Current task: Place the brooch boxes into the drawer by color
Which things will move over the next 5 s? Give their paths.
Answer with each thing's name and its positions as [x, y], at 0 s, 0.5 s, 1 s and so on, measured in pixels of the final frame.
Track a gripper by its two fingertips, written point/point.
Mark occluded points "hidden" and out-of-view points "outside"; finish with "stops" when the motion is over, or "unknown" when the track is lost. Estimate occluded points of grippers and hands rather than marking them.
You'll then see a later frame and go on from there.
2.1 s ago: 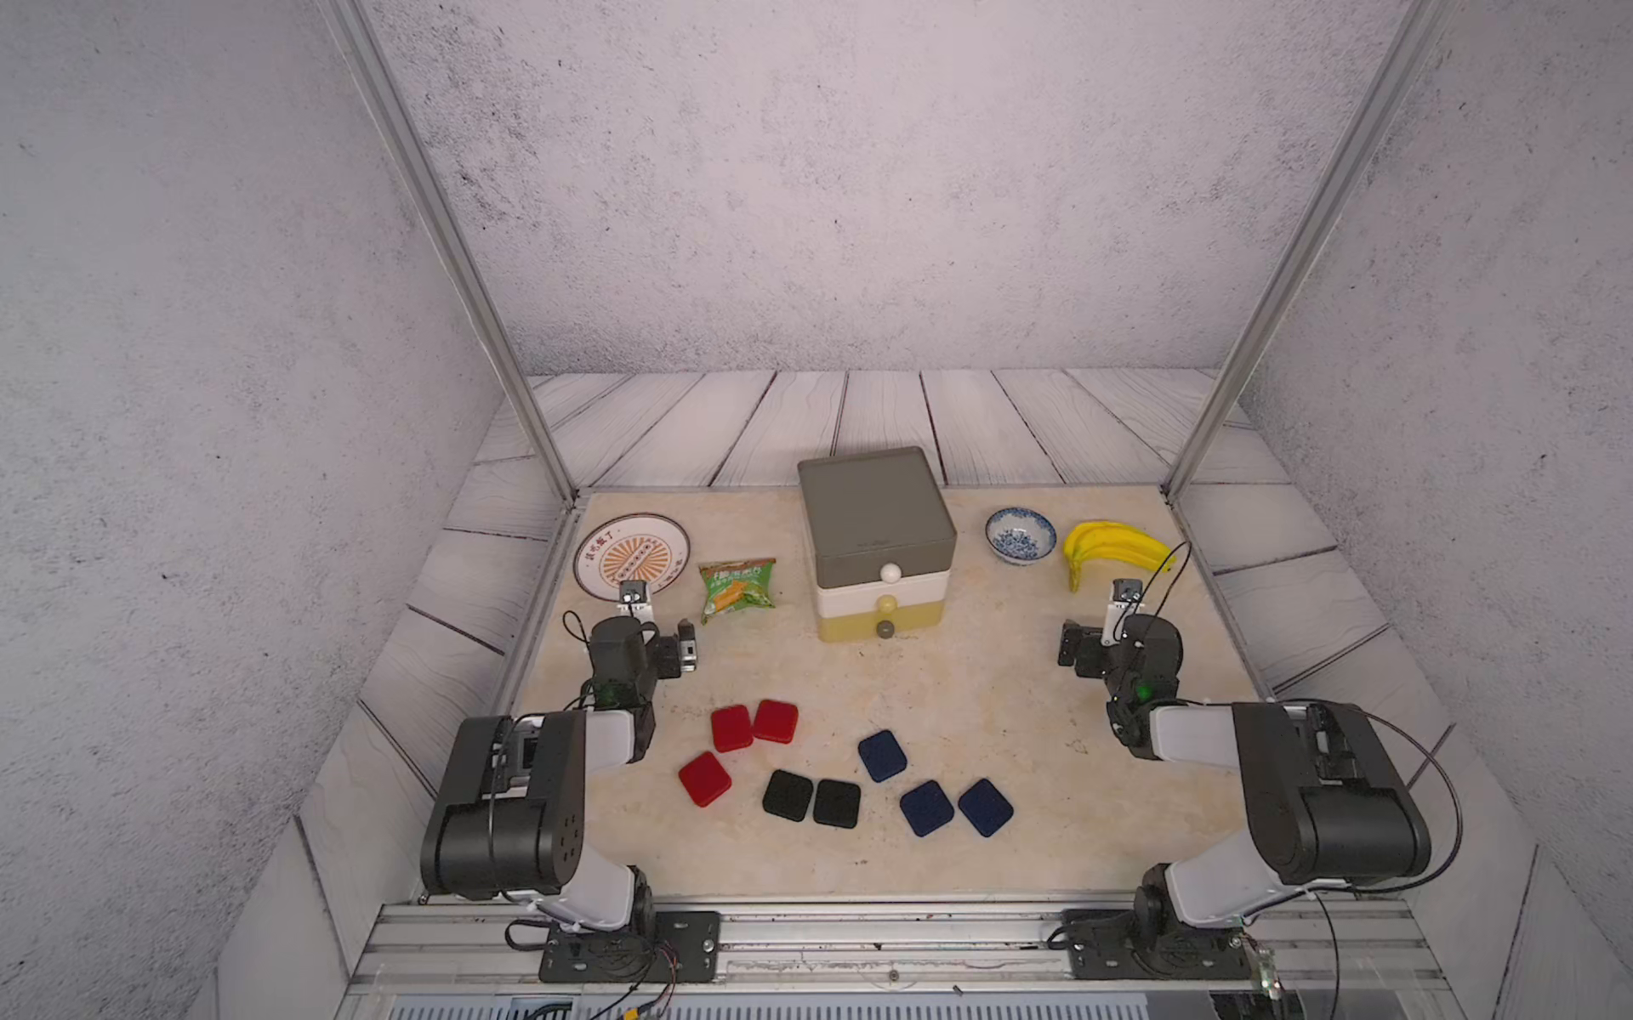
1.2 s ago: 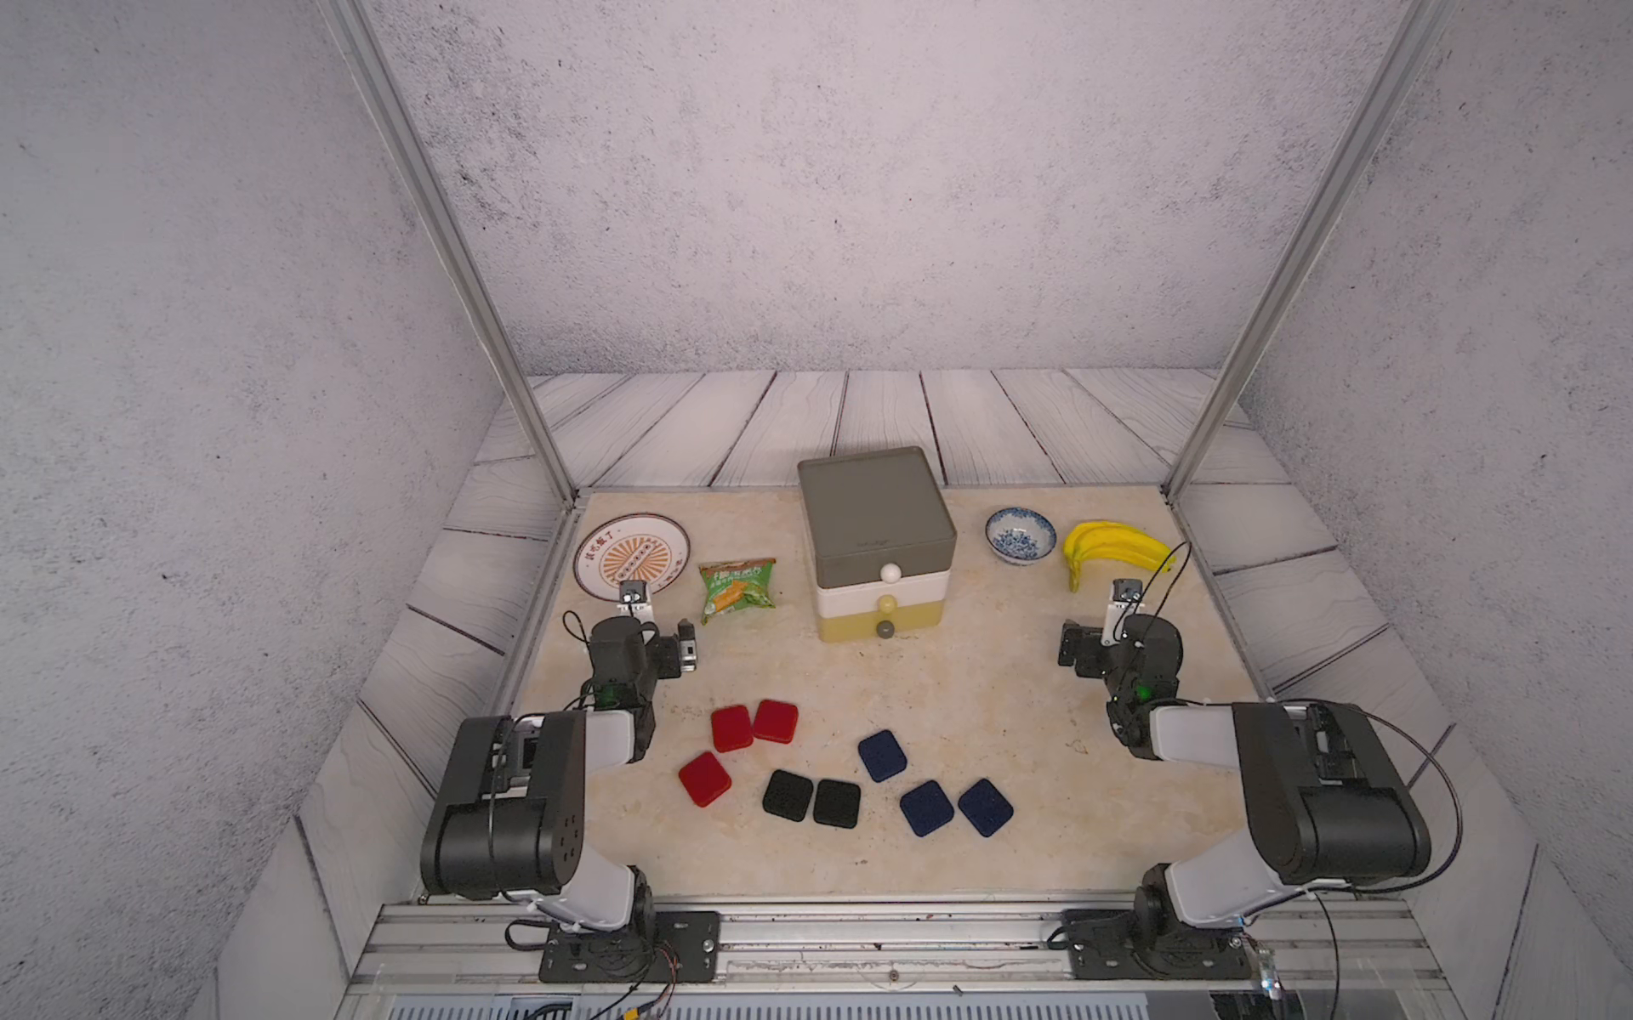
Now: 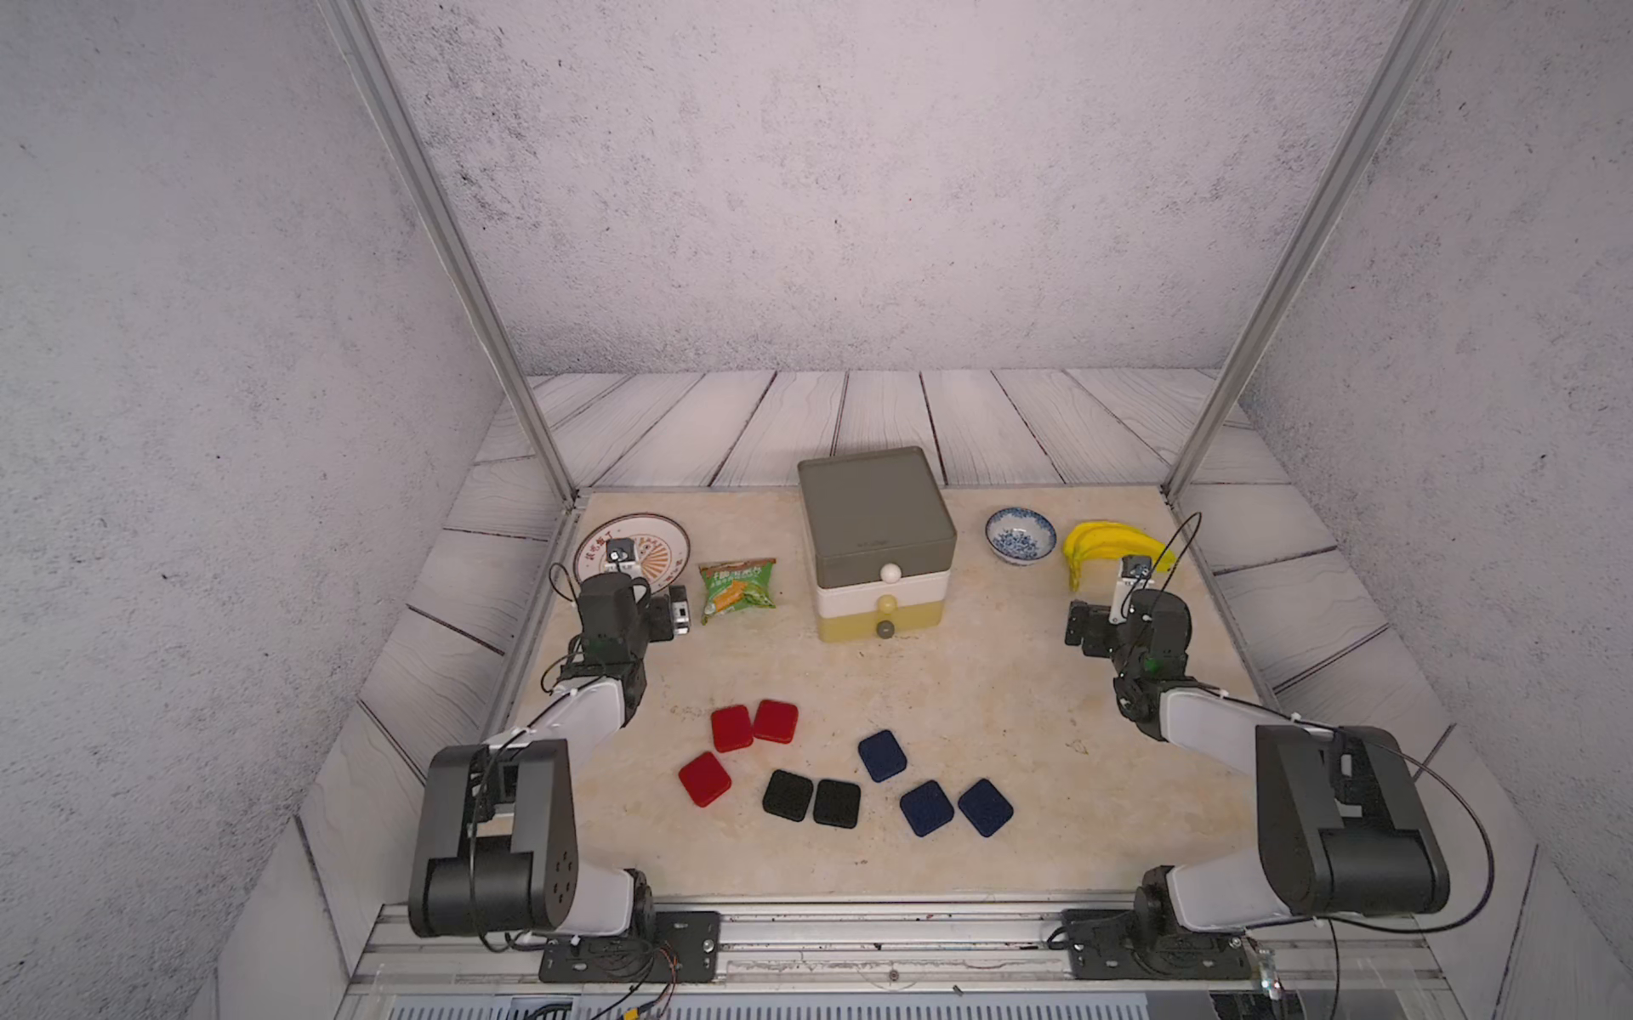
gray drawer with white knob: [883, 543] [883, 543] [883, 543] [883, 543] [883, 543] [883, 543] [886, 560] [890, 581] [893, 594] stops
robot's left gripper: [614, 594]/[676, 587] [618, 565]/[682, 551] [644, 580]/[708, 568] [642, 589]/[707, 577] [641, 590]/[707, 579] [641, 594]/[706, 583] [640, 594]/[705, 583] [643, 604]/[708, 592] [647, 648]/[712, 634] [672, 697]/[737, 686] [684, 712]/[746, 699]
robot's right gripper: [1076, 604]/[1143, 610] [1029, 565]/[1097, 567] [930, 579]/[982, 577] [890, 575]/[929, 577] [871, 574]/[901, 576] [873, 577]/[891, 578] [872, 593]/[890, 593] [883, 634]/[901, 632] [877, 641]/[903, 640] [891, 637]/[934, 628] [912, 660]/[957, 648]

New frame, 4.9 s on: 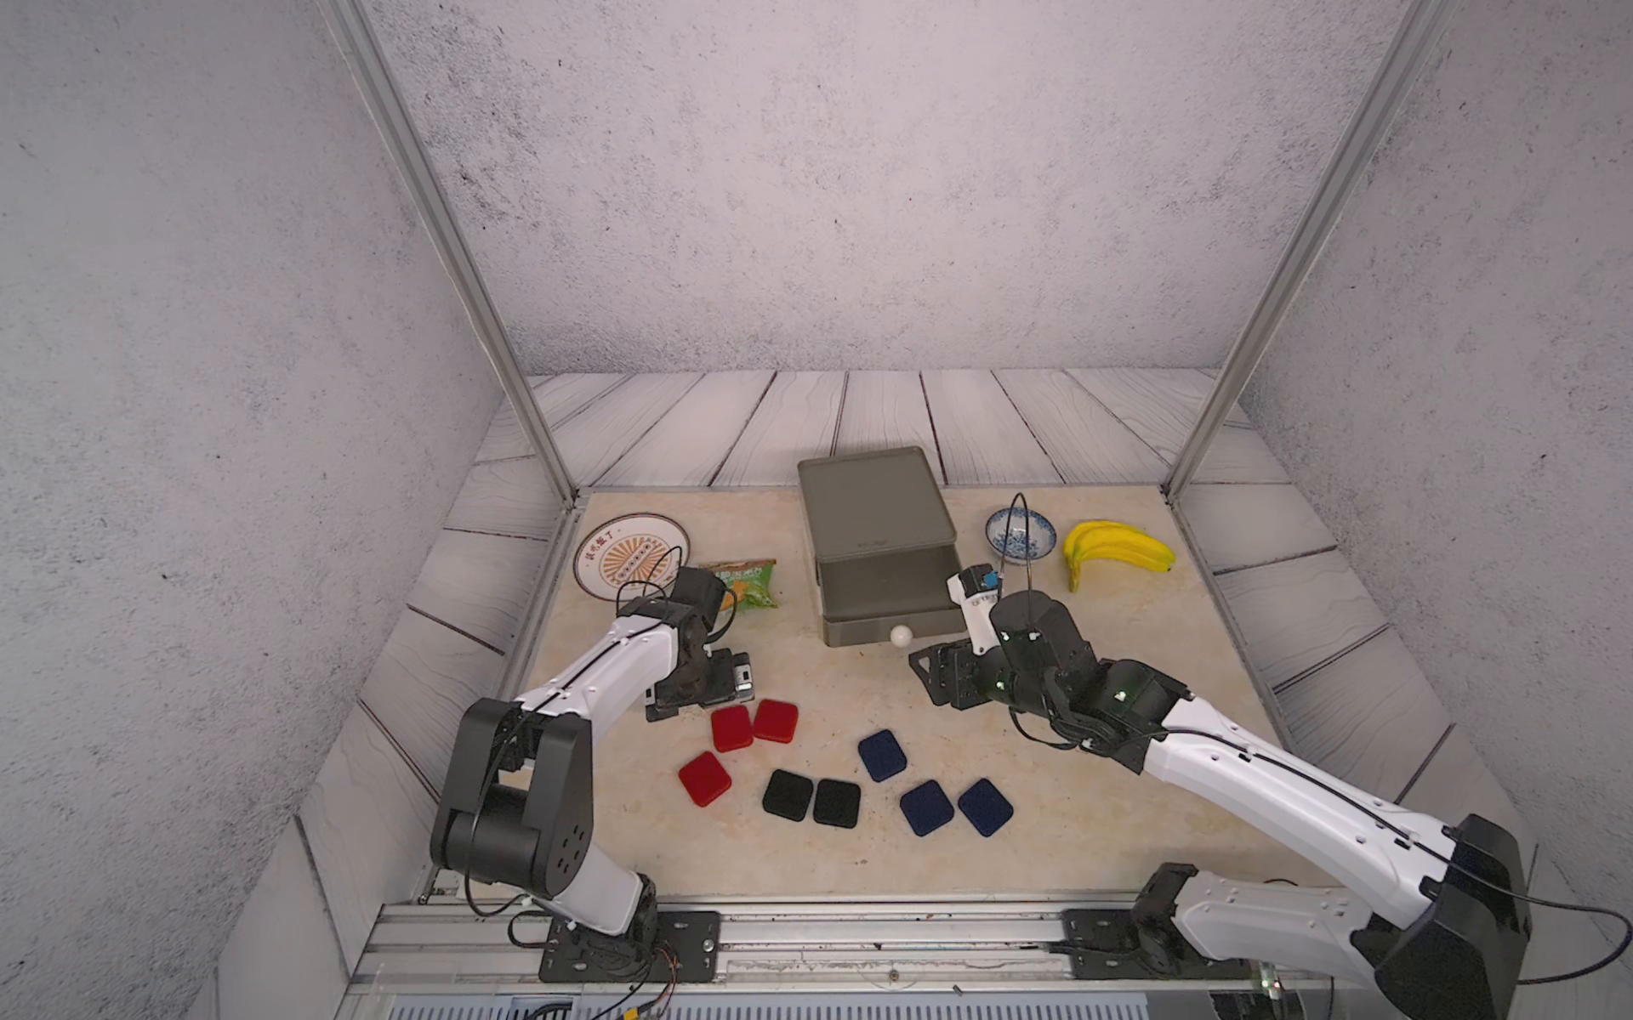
red brooch box: [732, 727] [732, 727] [731, 728] [727, 735] [725, 737] [723, 737] [722, 737] [730, 656] [783, 559] stops
robot's left gripper: [679, 711]/[743, 696] [692, 722]/[750, 710] [701, 722]/[748, 713] [704, 722]/[744, 715] [700, 725]/[745, 717] [705, 730]/[742, 724] [707, 732]/[742, 727] [712, 646]/[749, 638] [767, 554]/[796, 537] stops
robot's right gripper: [911, 659]/[955, 647] [923, 660]/[968, 647] [929, 664]/[974, 651] [930, 665]/[977, 652] [930, 665]/[977, 652] [932, 668]/[978, 655] [932, 670]/[979, 656] [921, 657]/[965, 642] [850, 621]/[885, 602] [808, 585]/[842, 570] [793, 565]/[822, 552]

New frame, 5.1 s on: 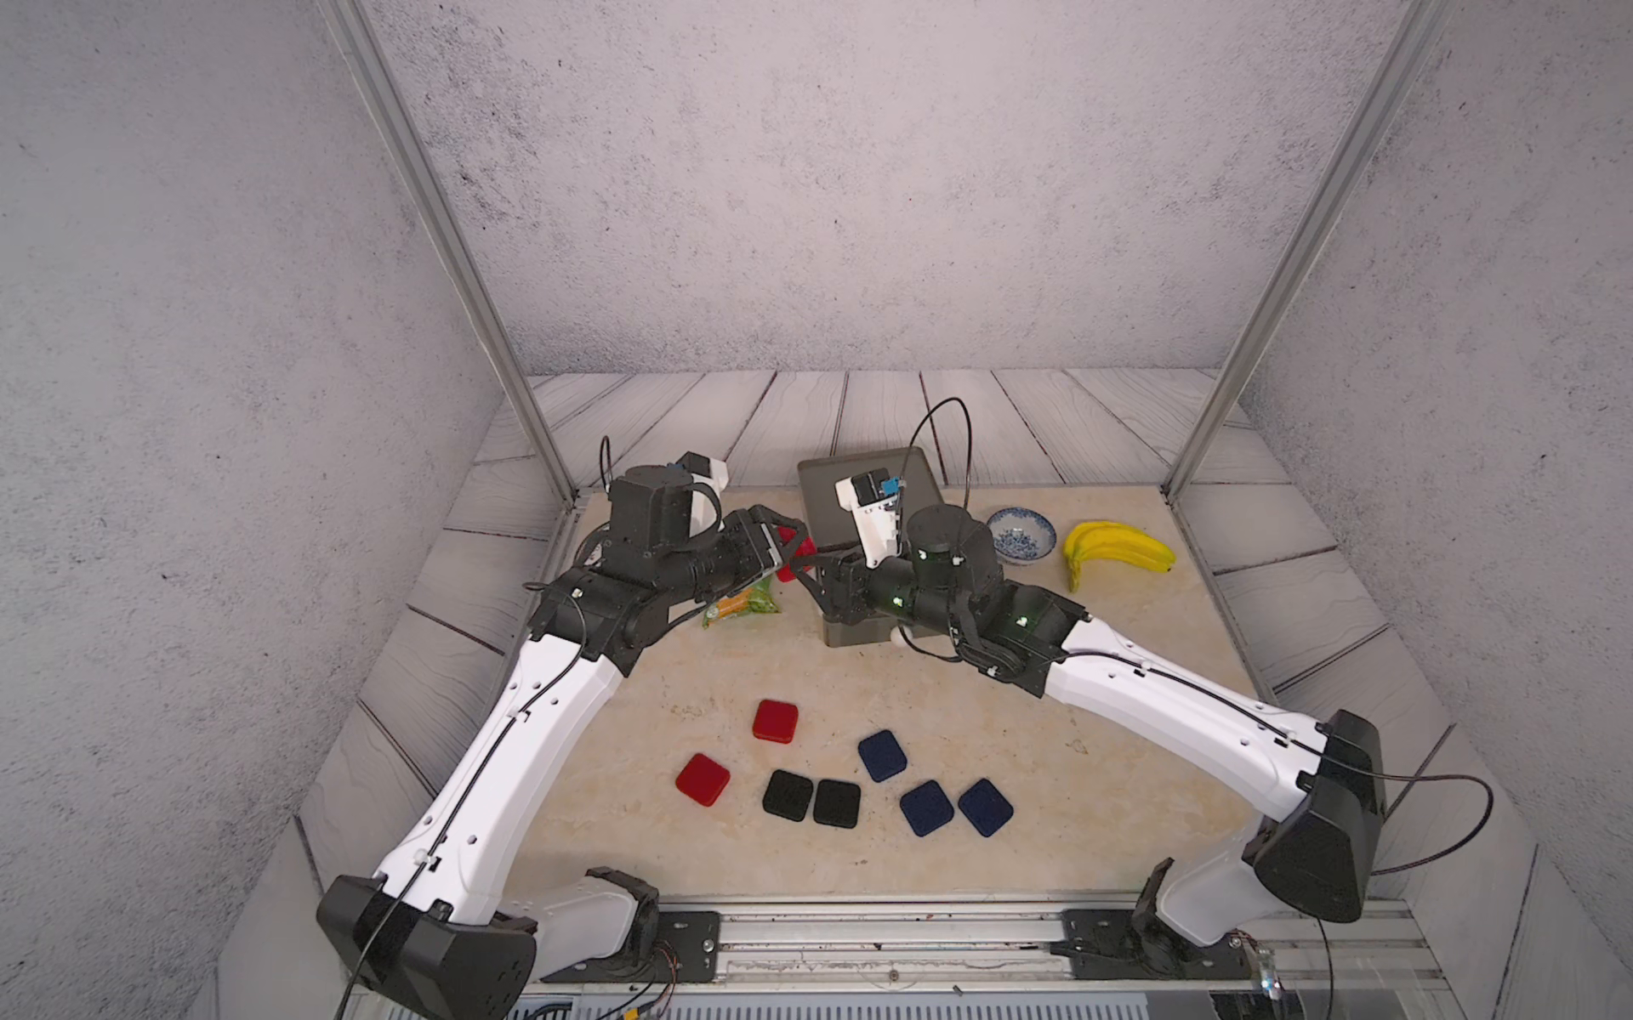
red brooch box: [793, 553] [796, 551] [901, 543] [859, 581] [853, 586] stops
robot's left gripper: [776, 548]/[804, 529] [772, 549]/[806, 527] [688, 572]/[741, 553] [667, 609]/[723, 591] [667, 616]/[724, 598] [666, 620]/[723, 603] [657, 632]/[716, 615] [657, 647]/[715, 630] [662, 660]/[720, 643] [670, 671]/[727, 655] [686, 684]/[741, 668]
robot's right gripper: [789, 565]/[817, 554] [796, 561]/[810, 555] [899, 556]/[913, 555] [859, 594]/[872, 596] [849, 586]/[862, 588] [848, 594]/[885, 596] [871, 590]/[892, 587] stops

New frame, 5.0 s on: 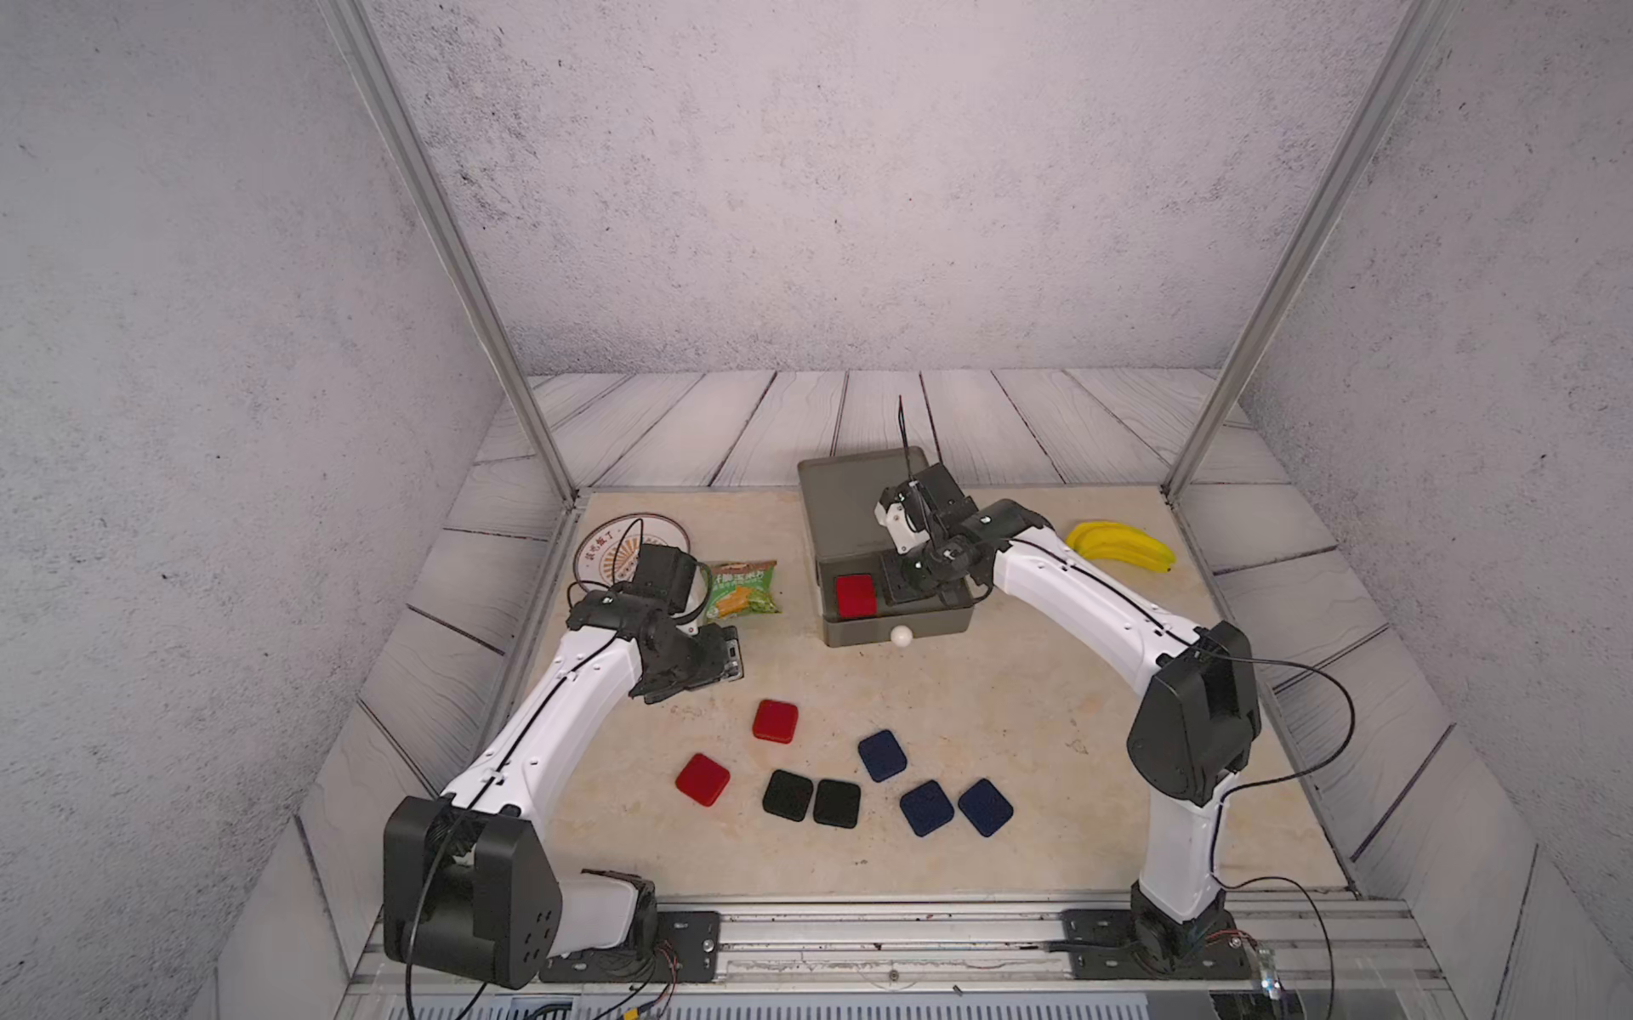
red brooch box: [776, 722] [776, 722] [776, 722] [776, 722] [773, 722] [771, 722] [774, 644] [795, 580] [814, 565] stops
robot's left gripper: [686, 684]/[741, 668] [687, 694]/[742, 678] [719, 704]/[775, 693] [738, 712]/[795, 708] [747, 717]/[800, 717] [754, 717]/[792, 720] [759, 642]/[800, 639] [769, 565]/[810, 557] [789, 564]/[826, 551] stops
robot's right gripper: [882, 588]/[885, 588] [863, 587]/[865, 586] [874, 586]/[896, 581] [922, 573]/[966, 560] [931, 596]/[977, 581] [936, 599]/[983, 584] [924, 598]/[968, 584] [860, 614]/[898, 593] [832, 603]/[870, 584] [808, 579]/[846, 563] [802, 571]/[837, 557]

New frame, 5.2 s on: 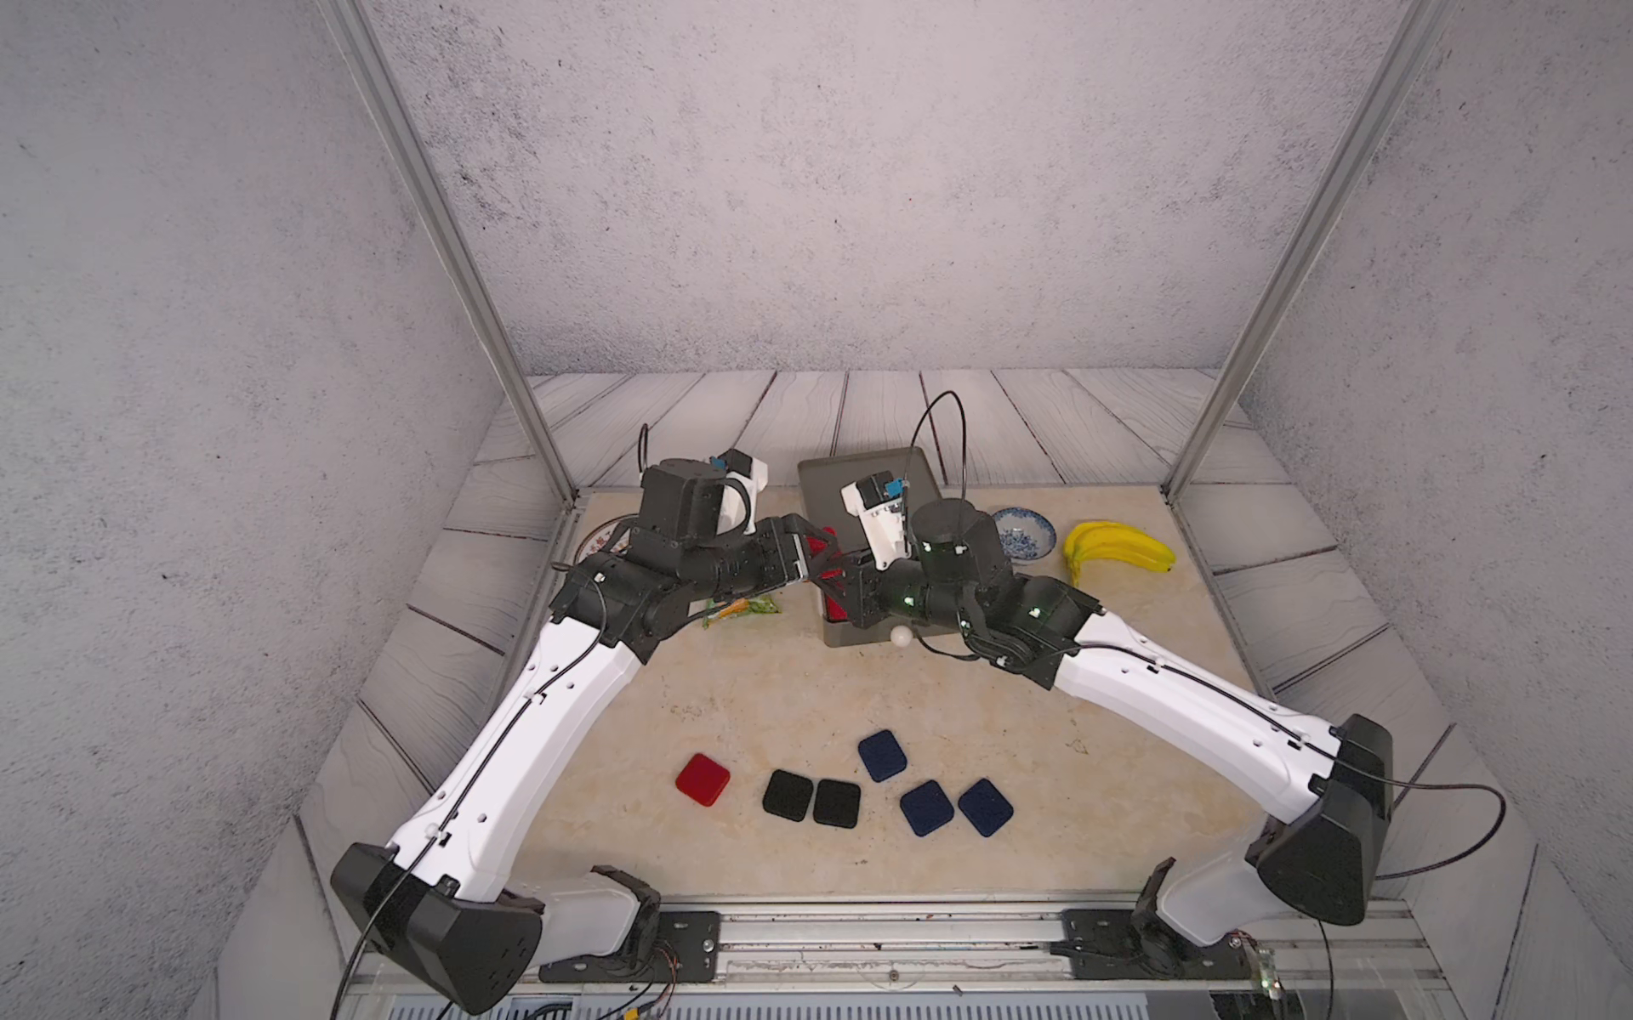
red brooch box: [822, 553] [850, 548] [870, 560] [890, 571] stops
red brooch box: [702, 778] [702, 778] [702, 778] [702, 778] [702, 778] [702, 778] [702, 778] [702, 778] [703, 779] [705, 782] [714, 727]
robot's left gripper: [799, 556]/[833, 543] [780, 566]/[837, 545] [654, 639]/[724, 620] [653, 687]/[722, 670] [663, 710]/[731, 691] [657, 749]/[725, 726] [651, 763]/[719, 735] [651, 776]/[719, 750] [667, 791]/[731, 761] [685, 787]/[725, 768] [687, 759]/[727, 740]
robot's right gripper: [815, 567]/[825, 564] [840, 564]/[854, 558] [908, 575]/[922, 575] [883, 584]/[896, 584] [894, 581]/[925, 578] [908, 571]/[921, 568] [900, 559]/[914, 556] [908, 567]/[923, 564] [911, 583]/[938, 576] stops

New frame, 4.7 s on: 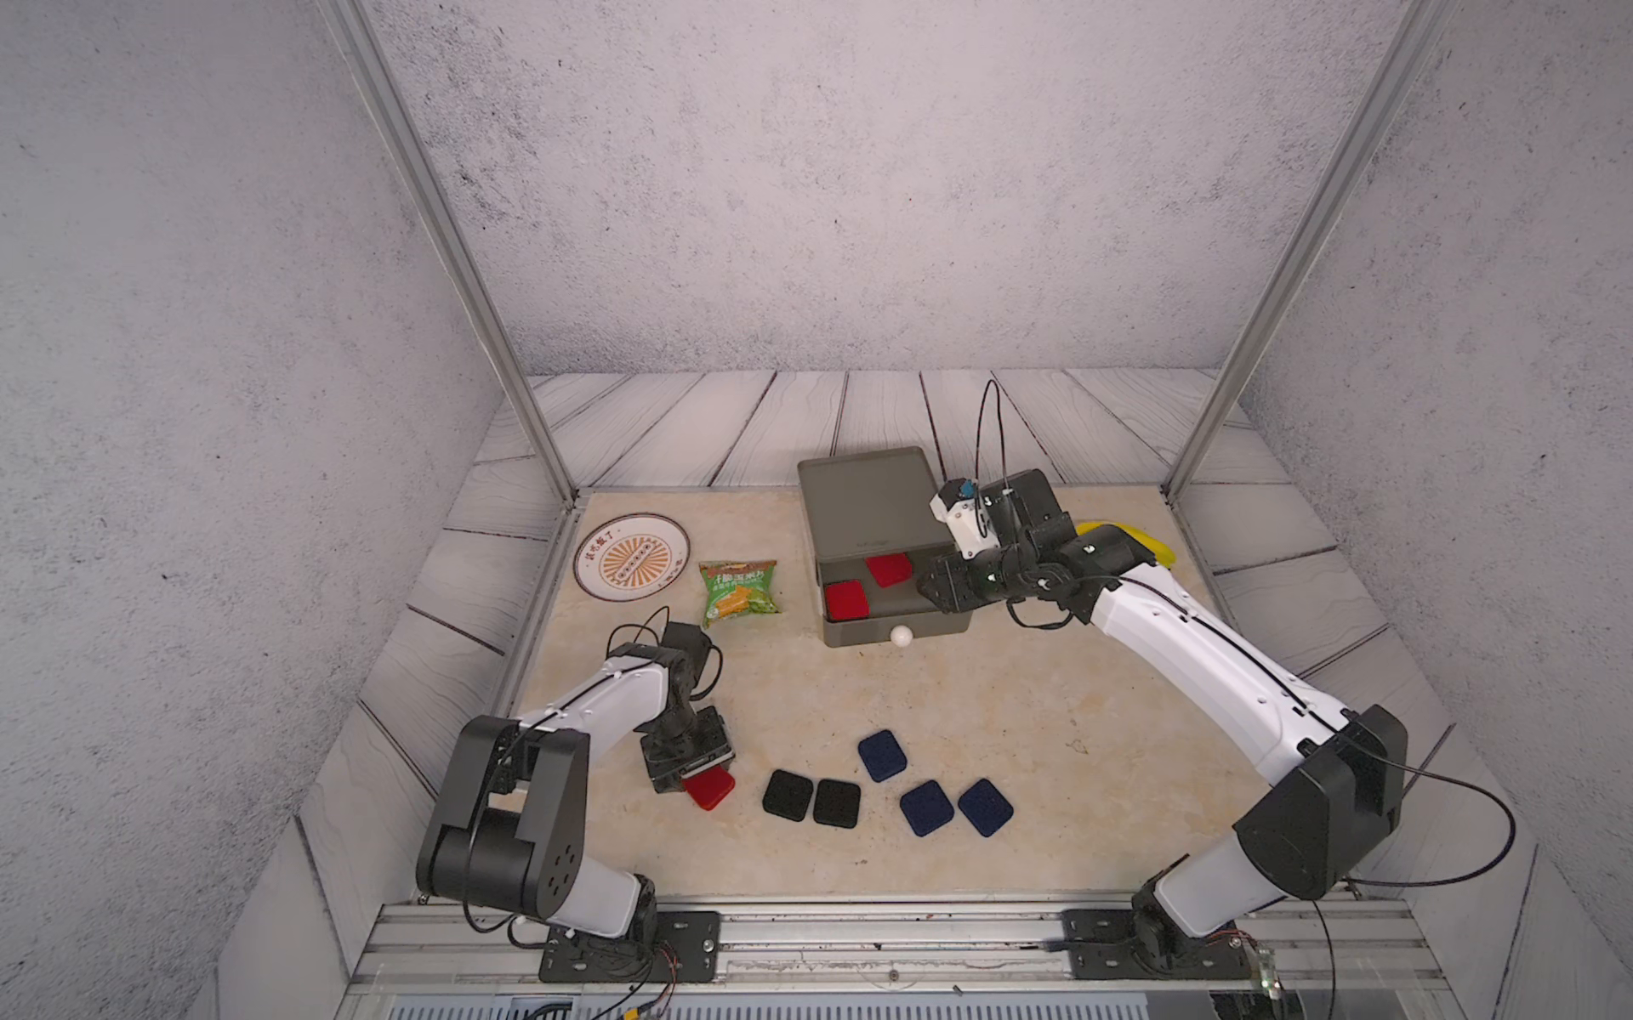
red brooch box: [707, 783] [719, 678] [748, 612] [751, 612] [753, 610] [763, 608] [801, 604] [861, 597] [906, 592] [913, 600] [919, 602]
robot's left gripper: [686, 787]/[725, 768] [696, 675]/[735, 656] [723, 605]/[760, 586] [733, 606]/[771, 588] [731, 604]/[769, 585] [727, 603]/[775, 580] [700, 615]/[764, 589] [696, 628]/[761, 605] stops
robot's right gripper: [918, 587]/[947, 579] [895, 620]/[927, 606] [817, 626]/[842, 615] [764, 609]/[789, 597] [755, 618]/[776, 608] [760, 610]/[771, 605] [855, 587]/[868, 585] [917, 596]/[931, 595] [905, 602]/[919, 602] [909, 590]/[941, 586] [925, 609]/[957, 600]

